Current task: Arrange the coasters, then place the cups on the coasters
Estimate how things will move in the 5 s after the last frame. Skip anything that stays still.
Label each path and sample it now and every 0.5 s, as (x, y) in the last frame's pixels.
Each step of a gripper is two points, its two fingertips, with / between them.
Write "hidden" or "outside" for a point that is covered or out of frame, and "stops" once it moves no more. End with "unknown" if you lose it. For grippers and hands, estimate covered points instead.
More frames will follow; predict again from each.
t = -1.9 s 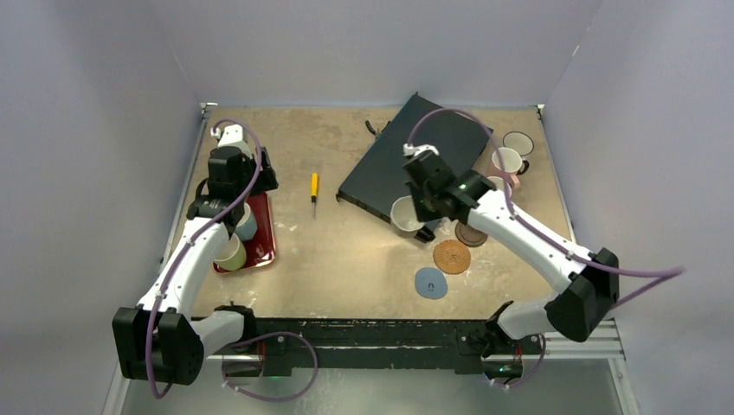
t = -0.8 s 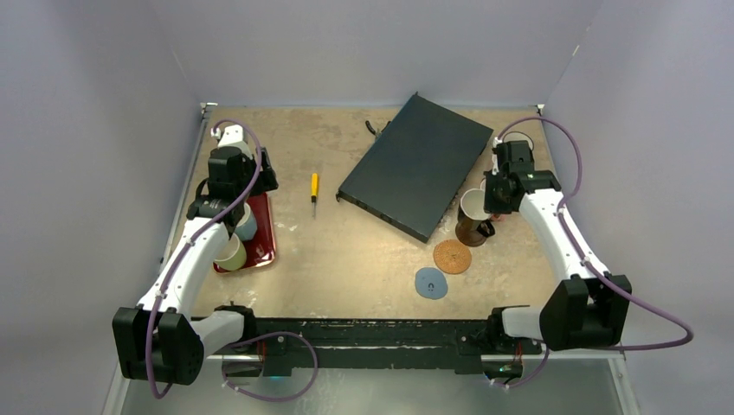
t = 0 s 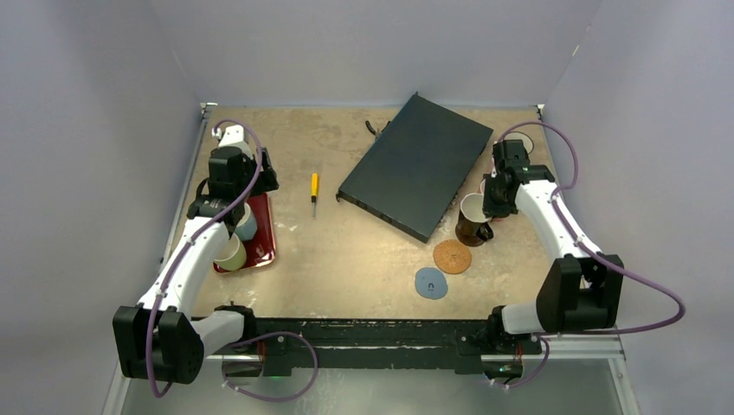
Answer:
robot's left gripper: (249, 178)/(273, 174) (250, 179)/(274, 174) (250, 179)/(274, 175) (251, 180)/(275, 175) (251, 180)/(275, 175) (251, 180)/(275, 175) (253, 180)/(277, 176) (244, 197)/(268, 188) (239, 211)/(261, 203) (248, 215)/(253, 213) (251, 213)/(251, 213)
robot's right gripper: (489, 213)/(489, 213) (492, 213)/(492, 214) (491, 215)/(491, 215) (489, 215)/(492, 215) (484, 214)/(496, 216) (481, 209)/(501, 213) (482, 193)/(506, 198) (475, 179)/(500, 180) (463, 174)/(485, 172) stops

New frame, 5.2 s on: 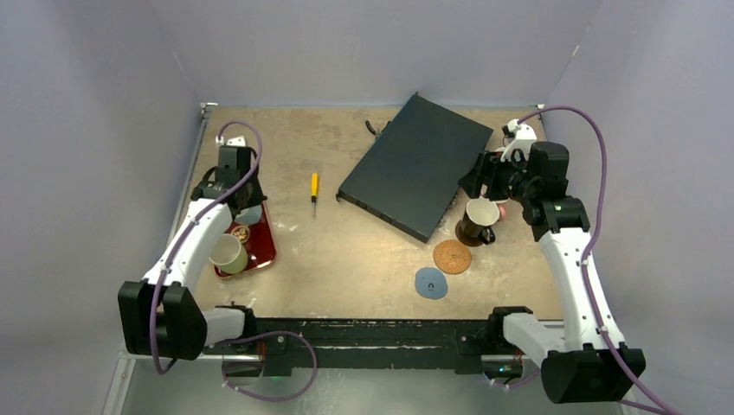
light blue mug: (244, 207) (288, 219) (306, 238) (309, 238) (312, 236) (315, 234) (317, 233) (318, 234) (324, 233) (334, 233) (340, 233)
robot's left gripper: (255, 198)/(255, 198) (296, 206)/(296, 206) (314, 224)/(314, 224) (318, 226)/(318, 226) (315, 218)/(323, 213) (309, 195)/(328, 194) (307, 208)/(320, 213) (314, 215)/(324, 220) (321, 220)/(321, 220) (318, 229)/(318, 229) (324, 233)/(324, 233)
robot's right gripper: (460, 179)/(482, 177) (429, 187)/(449, 183) (407, 191)/(429, 188) (408, 191)/(429, 188) (409, 190)/(431, 187) (409, 190)/(431, 187) (411, 190)/(433, 186) (410, 193)/(432, 189) (409, 193)/(431, 189) (402, 198)/(424, 195) (370, 214)/(391, 208)

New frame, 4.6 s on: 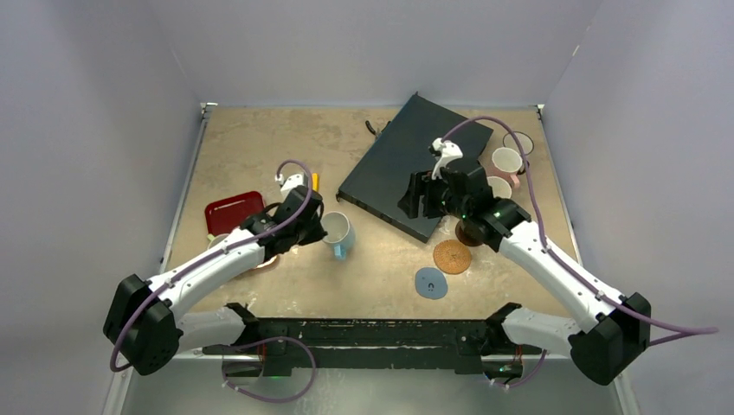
light blue mug: (337, 233) (341, 233) (343, 233) (347, 231) (380, 227) (419, 226) (429, 229) (430, 230) (428, 233) stops
robot's left gripper: (322, 230)/(322, 230) (325, 234)/(325, 234) (327, 234)/(327, 234) (329, 231)/(330, 230) (319, 220)/(335, 215) (347, 203)/(363, 207) (395, 219)/(409, 225) (404, 212)/(421, 215) (424, 216)/(426, 217) (419, 223)/(419, 223) (416, 224)/(416, 224)
robot's right gripper: (397, 202)/(419, 198) (357, 220)/(377, 212) (344, 221)/(356, 216) (352, 217)/(352, 217) (380, 206)/(380, 206) (429, 210)/(429, 210) (438, 213)/(438, 213) (438, 213)/(438, 213) (440, 213)/(440, 213) (432, 211)/(448, 202) (445, 188)/(480, 182)

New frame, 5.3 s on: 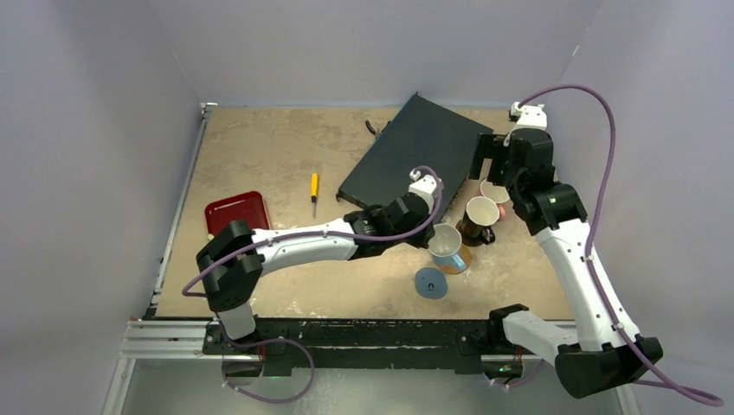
light blue mug: (446, 246) (458, 249) (462, 248) stops
light green mug: (227, 253) (227, 253) (227, 253) (227, 253) (227, 253) (227, 253) hidden (228, 253) (228, 254) (232, 251) (247, 226)
robot's left gripper: (434, 232)/(434, 232) (450, 235)/(450, 235) (454, 230)/(454, 230) (456, 225)/(456, 225) (454, 223)/(455, 224) (449, 217)/(460, 224) (394, 196)/(413, 205) (248, 191)/(276, 187) (223, 230)/(248, 217) (243, 242)/(245, 241) (246, 218)/(246, 218)

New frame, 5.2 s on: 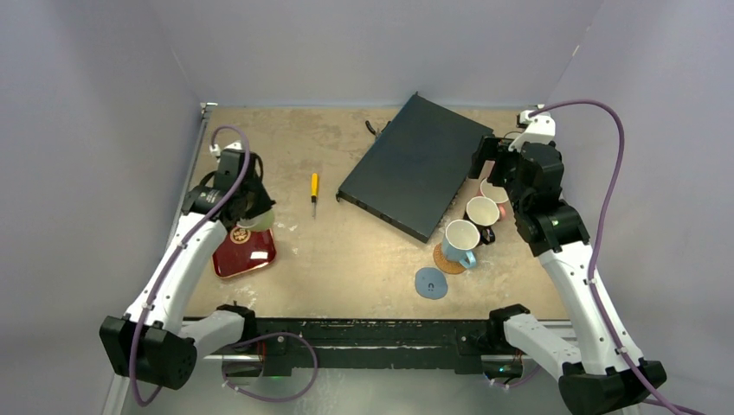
light green mug: (255, 214) (317, 238) hidden hidden hidden (377, 268) (375, 268) (385, 267) (402, 266) (417, 270) (432, 276)
robot's left gripper: (268, 205)/(268, 205) (333, 237)/(333, 237) (371, 271)/(371, 271) (385, 278)/(387, 281) (375, 256)/(387, 264) (348, 270)/(365, 269) (356, 269)/(357, 269) (374, 249)/(374, 249) (391, 256)/(391, 256) (415, 253)/(415, 253) (426, 261)/(426, 261)
robot's right gripper: (475, 152)/(513, 156) (475, 152)/(513, 156) (476, 151)/(514, 156) (476, 151)/(515, 155) (476, 151)/(514, 155) (473, 150)/(511, 154) (473, 151)/(512, 154) (475, 151)/(513, 154) (482, 151)/(521, 154) (486, 152)/(526, 156) (499, 150)/(540, 157)

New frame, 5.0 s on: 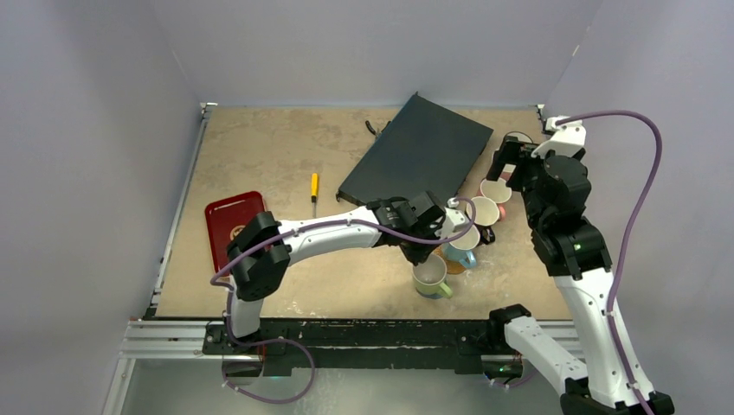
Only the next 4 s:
robot's left gripper: (426, 261)/(426, 261) (433, 259)/(433, 259) (432, 263)/(432, 263) (432, 261)/(432, 261) (430, 260)/(430, 260) (431, 256)/(435, 262) (434, 235)/(450, 258) (369, 189)/(394, 200) (237, 149)/(269, 140)
robot's right gripper: (498, 150)/(540, 157) (500, 150)/(542, 157) (500, 150)/(542, 157) (500, 150)/(542, 157) (500, 150)/(542, 157) (500, 150)/(542, 157) (496, 150)/(537, 156) (471, 144)/(509, 146) (484, 138)/(525, 141)

